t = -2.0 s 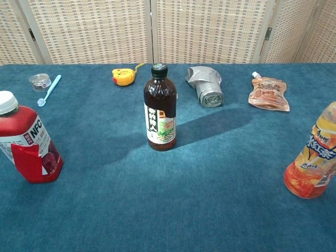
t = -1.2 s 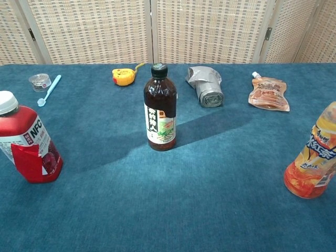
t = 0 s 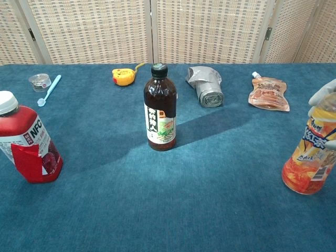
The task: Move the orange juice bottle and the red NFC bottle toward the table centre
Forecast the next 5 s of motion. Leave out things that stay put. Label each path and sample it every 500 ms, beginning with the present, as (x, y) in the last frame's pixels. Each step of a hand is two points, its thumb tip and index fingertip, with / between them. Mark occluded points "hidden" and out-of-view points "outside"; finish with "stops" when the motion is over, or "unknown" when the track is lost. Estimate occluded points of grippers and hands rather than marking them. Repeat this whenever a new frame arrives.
orange drink bottle with yellow cap: (317, 140) (305, 100) (289, 83) (266, 87) (256, 94) (251, 99) stops
right robot hand: (324, 145)/(309, 103) (308, 103)/(299, 65) (282, 88)/(277, 55) (257, 90)/(252, 60) (247, 97)/(243, 69) (242, 102)/(237, 74) (242, 106)/(234, 64) (269, 96)/(256, 28) (305, 81)/(289, 2) outside outside

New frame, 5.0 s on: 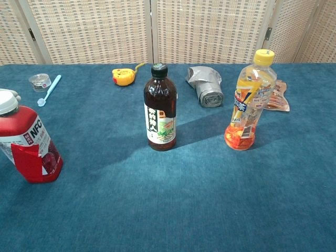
red NFC bottle with white cap: (27, 139) (27, 139) (27, 140) (37, 119) (59, 105) (74, 103) (78, 108) (76, 110) (73, 110) stops
left robot hand: (0, 150)/(18, 94) (13, 148)/(38, 96) (24, 146)/(32, 111) (38, 123)/(44, 92) (63, 109)/(65, 80) (79, 106)/(79, 79) (84, 111)/(86, 85) (81, 113)/(89, 85) (66, 114)/(75, 74) (19, 113)/(30, 60) outside

